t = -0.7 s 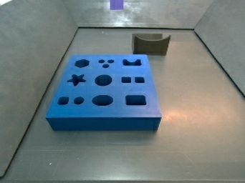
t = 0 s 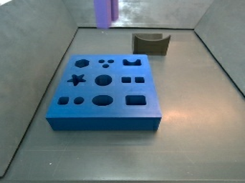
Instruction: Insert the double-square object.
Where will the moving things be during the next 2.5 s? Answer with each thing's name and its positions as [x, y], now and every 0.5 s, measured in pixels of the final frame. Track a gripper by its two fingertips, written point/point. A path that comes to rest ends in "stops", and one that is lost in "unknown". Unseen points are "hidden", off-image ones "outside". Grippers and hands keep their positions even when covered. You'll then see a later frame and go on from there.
purple double-square peg: [106, 2] [110, 23] [111, 37] [112, 43] [118, 52] [134, 60]
robot gripper: outside [123, 16]/[109, 12] [123, 36]/[111, 30] [122, 45]/[115, 38] [127, 55]/[122, 47] [142, 63]/[138, 54]

